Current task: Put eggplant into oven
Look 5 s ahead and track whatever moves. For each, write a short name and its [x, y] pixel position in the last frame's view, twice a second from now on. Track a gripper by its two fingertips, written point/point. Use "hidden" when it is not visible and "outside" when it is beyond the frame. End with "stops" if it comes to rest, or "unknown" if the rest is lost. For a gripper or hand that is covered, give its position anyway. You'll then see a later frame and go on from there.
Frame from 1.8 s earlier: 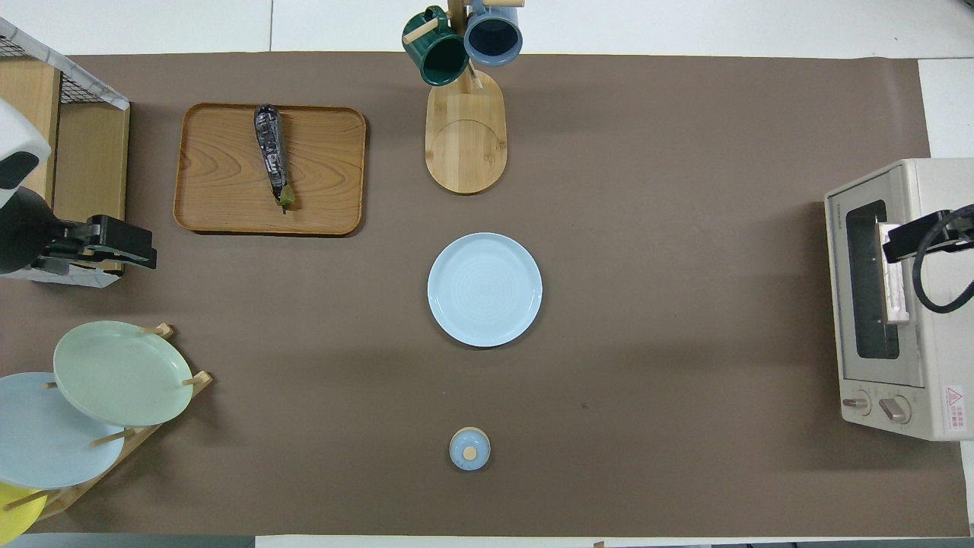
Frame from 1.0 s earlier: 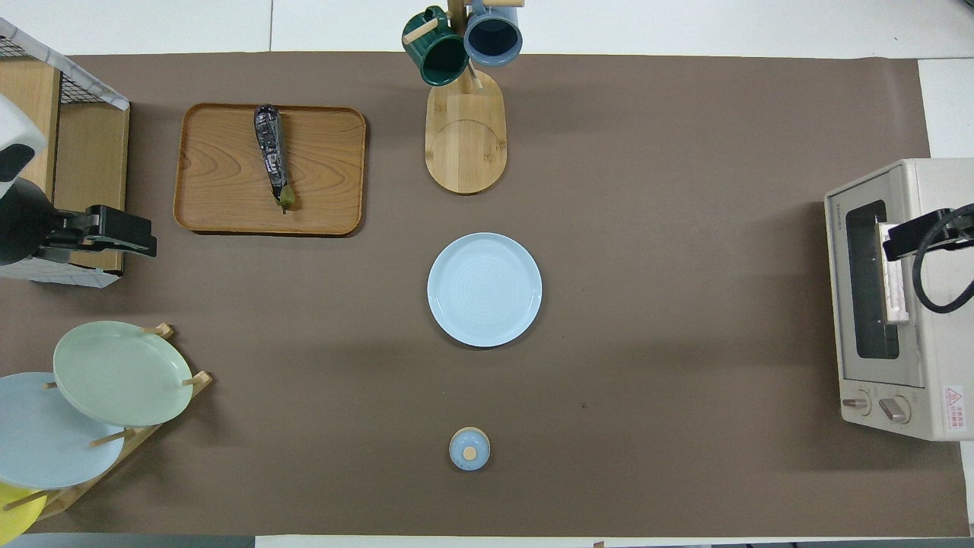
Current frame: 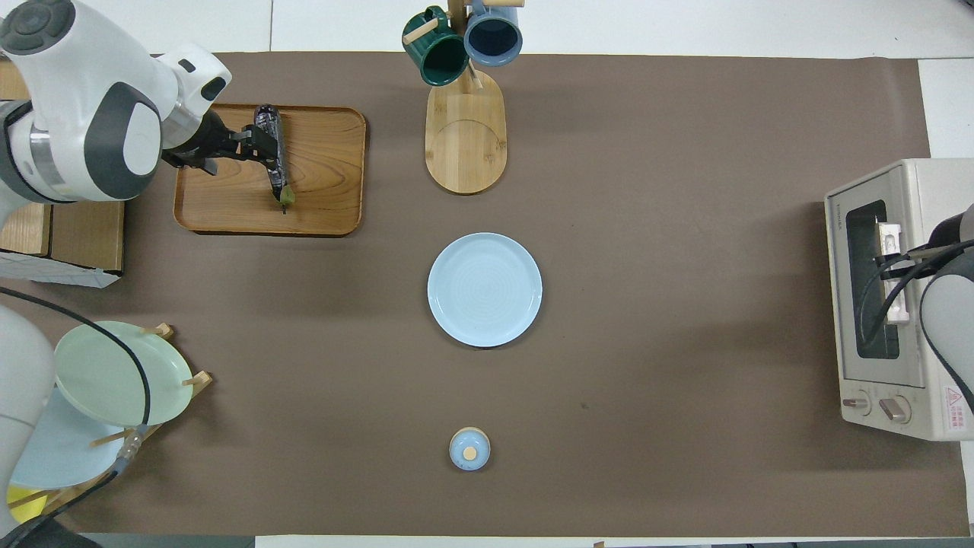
dark purple eggplant: [272, 155] [272, 155] [272, 155] [268, 153] [313, 191] [447, 284] [475, 298] stops
oven door with glass window: [874, 277] [863, 277] [843, 278] [797, 283] [789, 286] stops
robot's left gripper: [268, 160]/[213, 166] [287, 148]/[236, 153] [284, 155]/[249, 157] [273, 151]/[257, 153] [314, 185]/[294, 189] [460, 267]/[442, 270] [482, 287]/[465, 289] [475, 270]/[434, 276] [276, 194]/[212, 205] [212, 232]/[138, 239] [207, 253]/[131, 259]
robot's right gripper: [893, 272]/[892, 272] [884, 280]/[884, 280] [825, 282]/[824, 282] [746, 280]/[745, 280] [721, 269]/[721, 269] [699, 259]/[698, 259] [680, 266]/[679, 266] [677, 267]/[670, 267] [595, 249]/[585, 250] [442, 278]/[413, 283] [456, 287]/[427, 293]

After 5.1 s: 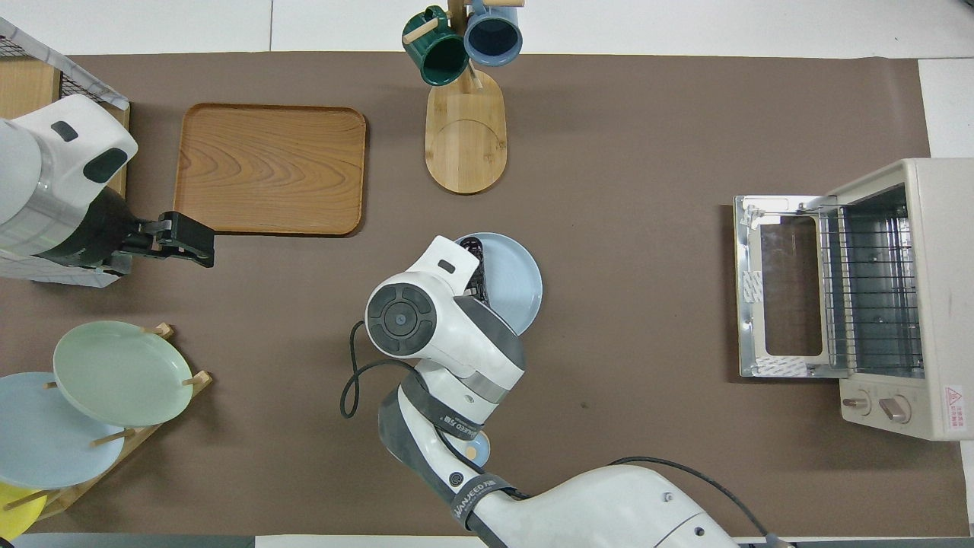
dark purple eggplant: [475, 291] [517, 275] hidden hidden hidden hidden hidden [864, 282] [864, 282] [864, 282] hidden
light blue plate: [484, 289] [524, 275] hidden hidden [848, 276] [857, 280] hidden [874, 286] stops
oven door with glass window: [788, 286] [788, 286] [788, 286] [788, 286] [788, 286] [788, 286] [788, 286] [788, 286] [788, 286] [793, 285] [807, 279]
robot's left gripper: [204, 255]/[127, 262] [186, 267]/[105, 273] stops
robot's right gripper: [452, 292]/[427, 298] [449, 296]/[448, 297] [558, 254]/[557, 255] [746, 279]/[745, 279] [806, 294]/[805, 294] [833, 301]/[822, 306] [788, 282]/[768, 289] [699, 277]/[699, 277] [714, 288]/[714, 288] [728, 290]/[728, 290] [749, 279]/[748, 279]

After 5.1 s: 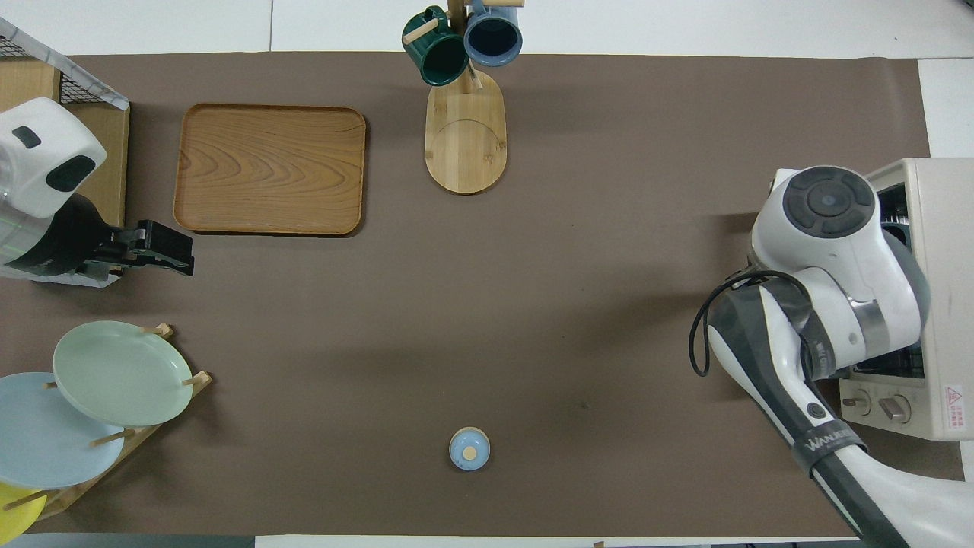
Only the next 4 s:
light blue plate: [880, 286] hidden [913, 286] stops
oven door with glass window: [810, 279] [857, 277] [873, 277] stops
robot's right gripper: [763, 274]/[762, 274] [856, 266]/[855, 267] [935, 257]/[925, 261] [953, 259]/[894, 273] [953, 263]/[871, 276] [970, 259]/[885, 270] outside/[895, 266] [963, 249]/[881, 257] [962, 249]/[880, 258]

